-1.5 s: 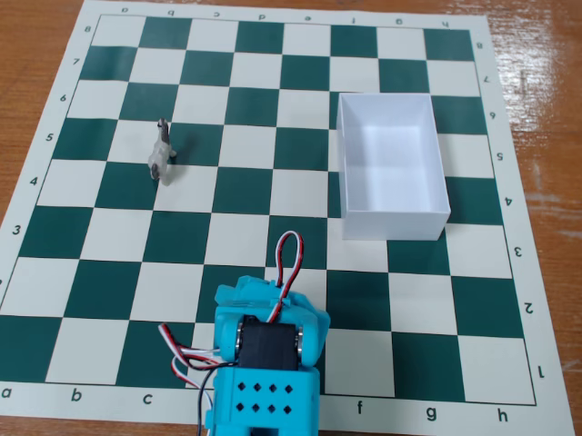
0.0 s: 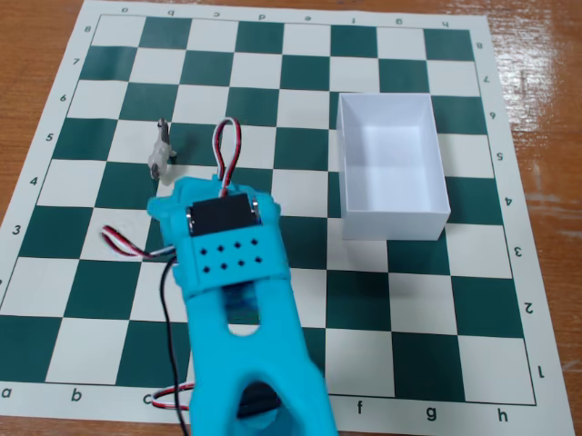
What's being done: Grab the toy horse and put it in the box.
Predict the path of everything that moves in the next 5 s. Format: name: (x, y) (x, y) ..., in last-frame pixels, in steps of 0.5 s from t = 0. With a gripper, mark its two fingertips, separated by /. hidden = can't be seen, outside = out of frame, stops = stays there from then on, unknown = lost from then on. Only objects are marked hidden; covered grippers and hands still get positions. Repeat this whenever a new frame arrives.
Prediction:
gray toy horse: (162, 151) hidden hidden (162, 151) (162, 151) (166, 152) (171, 152) (211, 130) (241, 114) hidden (403, 144)
gripper: (263, 370)/(194, 374) (249, 321)/(180, 327) (227, 273)/(161, 285) (220, 266)/(155, 281) (218, 261)/(155, 276) (218, 264)/(158, 279) (218, 263)/(213, 264) (229, 253)/(224, 254) (288, 262)/(282, 261) (366, 249)/(361, 247) (387, 207)/(374, 202)

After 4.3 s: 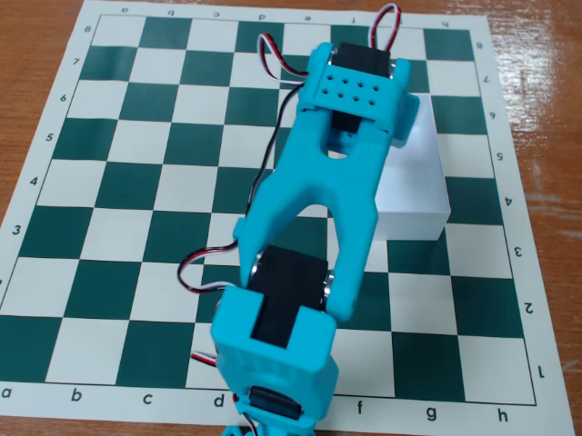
gray toy horse: hidden (412, 129) (389, 166) (376, 189) stops
gripper: (336, 261)/(331, 259) (389, 215)/(385, 213) (374, 205)/(330, 188) (330, 250)/(278, 234) (286, 400)/(223, 387) outside outside stops

